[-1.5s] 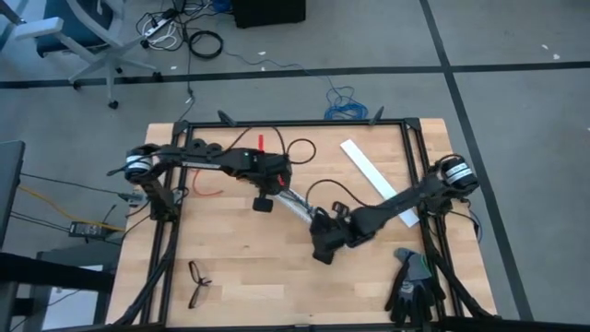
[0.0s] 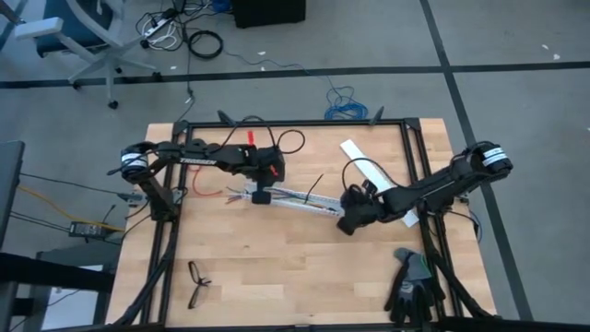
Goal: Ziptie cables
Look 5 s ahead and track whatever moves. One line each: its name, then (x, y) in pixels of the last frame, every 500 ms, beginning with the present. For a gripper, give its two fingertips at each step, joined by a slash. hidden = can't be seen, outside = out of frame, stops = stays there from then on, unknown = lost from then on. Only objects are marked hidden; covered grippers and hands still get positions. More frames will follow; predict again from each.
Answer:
robot's right gripper: (342, 203)/(342, 203) (338, 197)/(338, 197) (334, 194)/(334, 194) (328, 199)/(328, 199) (327, 199)/(327, 199) (325, 200)/(325, 200) (325, 207)/(325, 207) (334, 209)/(334, 209) (323, 208)/(323, 208) (335, 214)/(335, 214) (338, 215)/(338, 215)

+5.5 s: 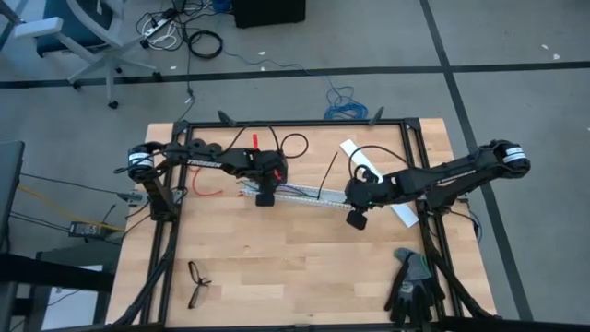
grey slotted cable duct: (299, 195) (299, 195) (299, 195) (299, 195) (299, 195) (298, 196) (298, 196) (297, 192) (295, 190) (291, 189) (279, 187)
zip-tied cable bundle: (292, 192) (292, 192) (292, 192) (292, 192) (292, 193) (292, 193) (291, 193) (291, 190) (289, 188) (284, 187) (273, 186)
robot's left gripper: (276, 180)/(276, 187) (293, 173)/(292, 185) (324, 196)/(320, 208) (345, 193)/(342, 205) (351, 189)/(350, 201) (340, 193)/(339, 210) (346, 192)/(344, 211) (341, 184)/(340, 202) (336, 186)/(335, 200) (328, 182)/(329, 196) (316, 179)/(317, 192)
robot's right gripper: (346, 202)/(346, 202) (363, 194)/(363, 194) (368, 196)/(368, 196) (369, 205)/(369, 205) (370, 207)/(370, 207) (370, 208)/(370, 208) (369, 206)/(369, 206) (369, 195)/(370, 194) (364, 180)/(371, 175) (360, 170)/(369, 163) (354, 170)/(362, 163)

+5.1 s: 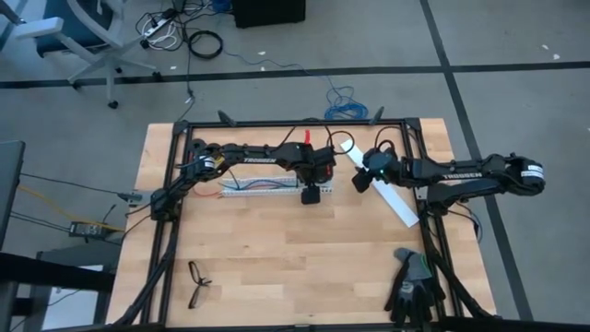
grey slotted cable duct: (277, 186) (267, 190) (262, 193) stops
white flat duct cover: (379, 183) (379, 183) (379, 183) (379, 183) (379, 182) (375, 185) (372, 189) stops
zip-tied cable bundle: (270, 185) (261, 189) (256, 192) stops
robot's left gripper: (314, 179)/(315, 192) (304, 181)/(306, 193) (298, 183)/(300, 196) (300, 184)/(302, 196) (301, 183)/(303, 196) (301, 183)/(303, 195) (300, 183)/(301, 196) stops
robot's right gripper: (355, 168)/(363, 161) (354, 169)/(361, 162) (352, 162)/(360, 156) (350, 161)/(360, 153) (351, 162)/(361, 154) (350, 165)/(359, 159) (346, 167)/(352, 162) (341, 172)/(348, 164) (341, 177)/(349, 164) (341, 179)/(350, 168) (342, 178)/(348, 169)

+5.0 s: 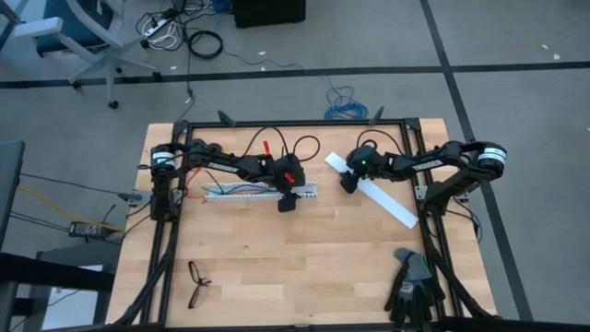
robot's right gripper: (342, 178)/(348, 169) (342, 178)/(348, 170) (337, 180)/(342, 171) (335, 180)/(339, 172) (335, 179)/(339, 172) (335, 179)/(339, 172) (335, 179)/(339, 172) (334, 178)/(338, 171) (330, 181)/(335, 171) (330, 187)/(334, 174) (330, 187)/(334, 177)

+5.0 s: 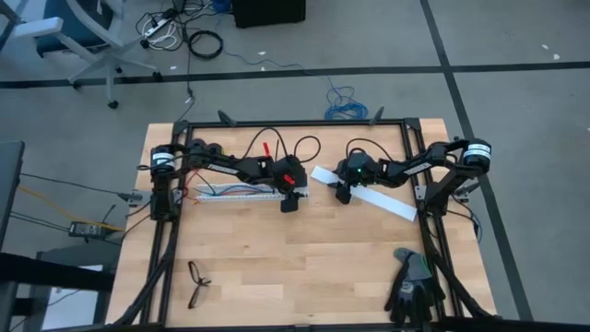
robot's right gripper: (330, 187)/(334, 177) (329, 187)/(332, 177) (329, 188)/(334, 178) (329, 190)/(333, 177) (330, 189)/(333, 179) (329, 189)/(332, 179) (326, 188)/(329, 180) (325, 185)/(328, 175) (317, 187)/(321, 170) (319, 188)/(324, 172) (322, 189)/(326, 176)

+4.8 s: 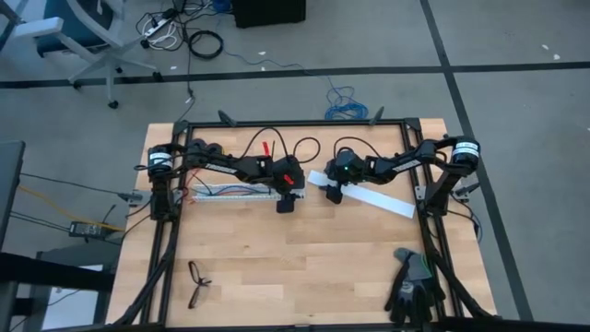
robot's right gripper: (321, 190)/(326, 175) (322, 188)/(325, 178) (321, 188)/(324, 178) (320, 188)/(323, 177) (319, 187)/(321, 179) (316, 195)/(318, 181) (312, 197)/(315, 180) (313, 201)/(316, 185) (314, 199)/(316, 188) stops

